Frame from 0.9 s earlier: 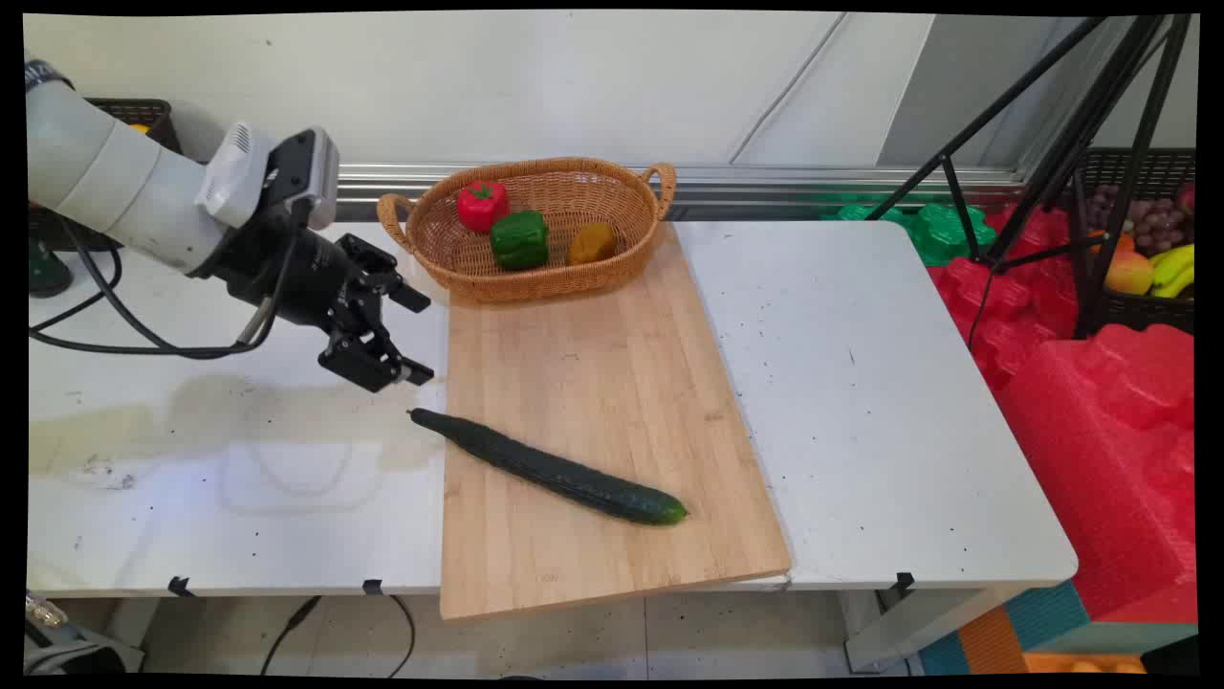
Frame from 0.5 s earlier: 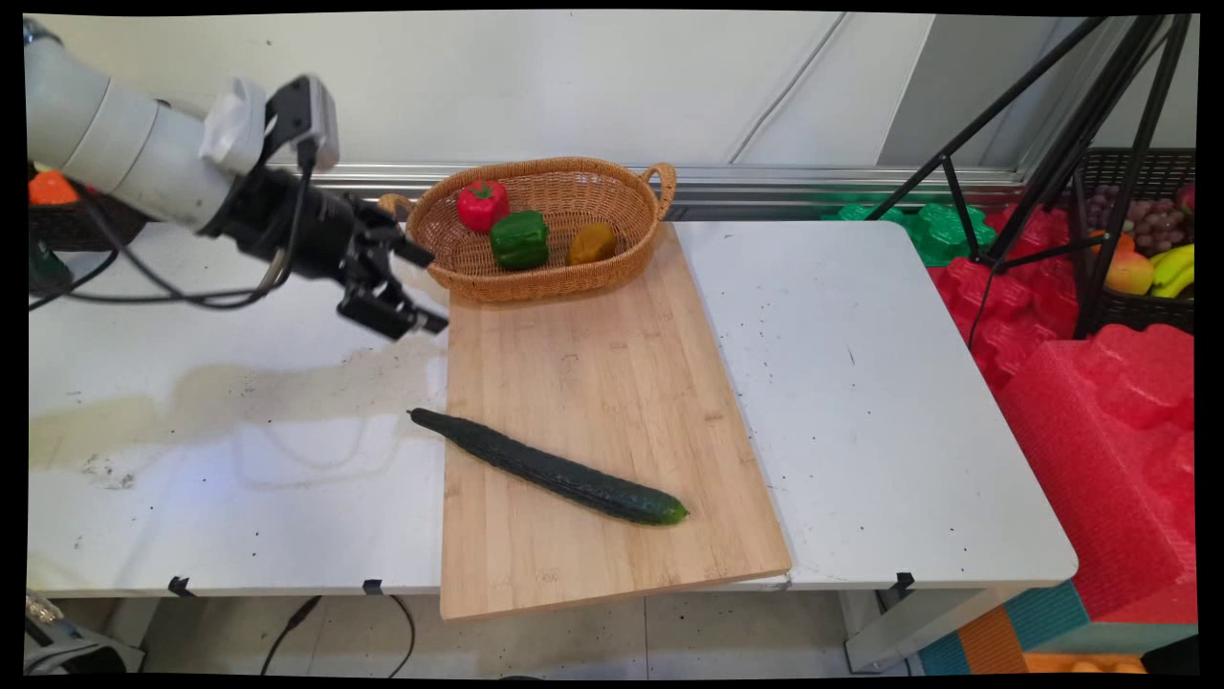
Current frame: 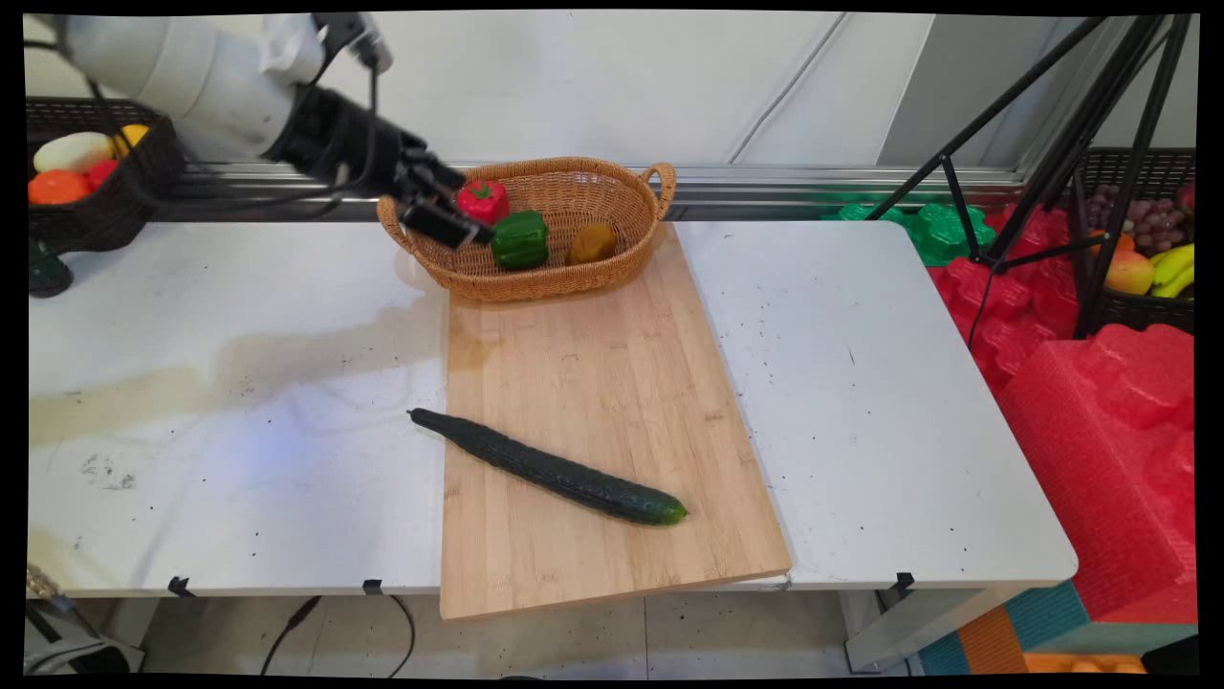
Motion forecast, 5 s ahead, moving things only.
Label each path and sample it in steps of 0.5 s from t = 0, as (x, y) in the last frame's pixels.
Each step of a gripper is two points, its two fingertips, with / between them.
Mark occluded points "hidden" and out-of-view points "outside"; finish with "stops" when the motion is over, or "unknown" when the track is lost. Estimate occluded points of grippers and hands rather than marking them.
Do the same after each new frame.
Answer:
brown potato: (593, 243) (593, 243) (593, 243) (593, 243) (593, 243) (593, 243) (586, 243) (591, 209) (584, 183) (563, 239) (547, 292)
black two-finger gripper: (463, 184)/(488, 237) (510, 153)/(534, 192) (540, 170)/(563, 206) (570, 190)/(591, 225) (589, 213)/(608, 246) (593, 219)/(612, 252) (598, 227)/(614, 248) (604, 192)/(619, 210) (598, 163)/(613, 183) (580, 218)/(594, 239) (566, 272)/(579, 295)

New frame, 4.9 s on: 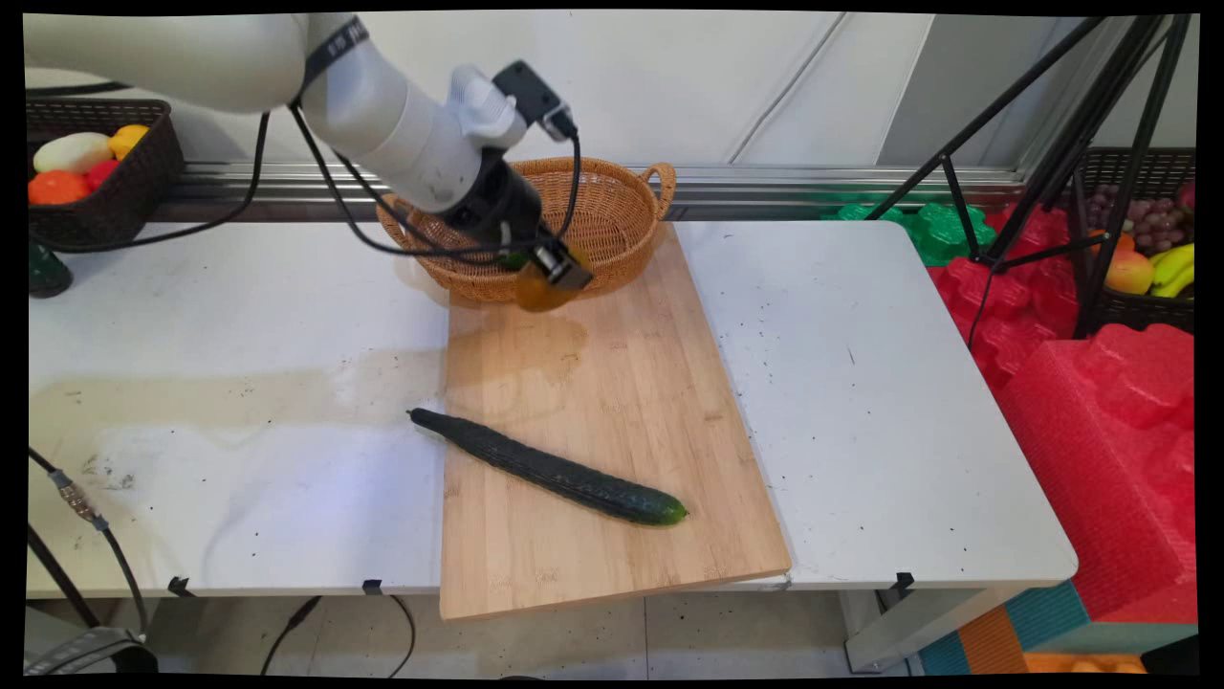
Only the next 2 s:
brown potato: (547, 283) (548, 317) (549, 347) (550, 362) (549, 366)
black two-finger gripper: (566, 262)/(579, 285) (567, 299)/(578, 322) (569, 330)/(578, 353) (570, 341)/(580, 371) (570, 339)/(585, 383)

